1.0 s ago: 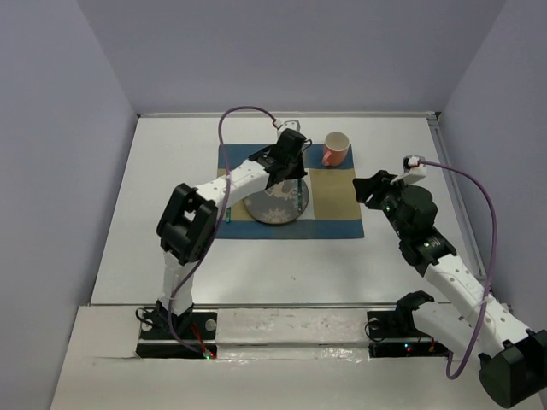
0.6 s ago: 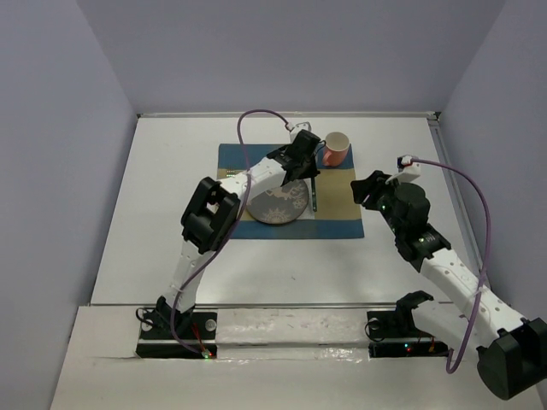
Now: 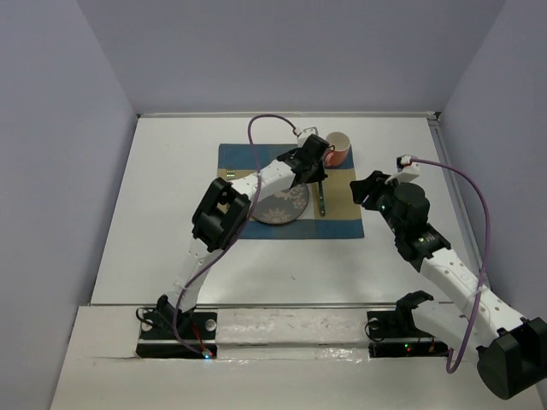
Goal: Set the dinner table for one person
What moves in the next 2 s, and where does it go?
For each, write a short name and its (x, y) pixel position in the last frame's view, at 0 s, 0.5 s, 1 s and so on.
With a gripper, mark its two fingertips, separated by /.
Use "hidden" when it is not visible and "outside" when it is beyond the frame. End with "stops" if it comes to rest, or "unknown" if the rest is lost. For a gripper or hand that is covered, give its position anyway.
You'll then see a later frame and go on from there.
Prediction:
robot's left gripper: (320, 177)/(322, 177) (320, 180)/(321, 180) (315, 180)/(322, 179) (307, 180)/(323, 179) (245, 152)/(277, 151)
robot's right gripper: (353, 181)/(364, 183) (352, 181)/(364, 183) (352, 182)/(363, 183) (352, 182)/(363, 183) (371, 172)/(394, 175)

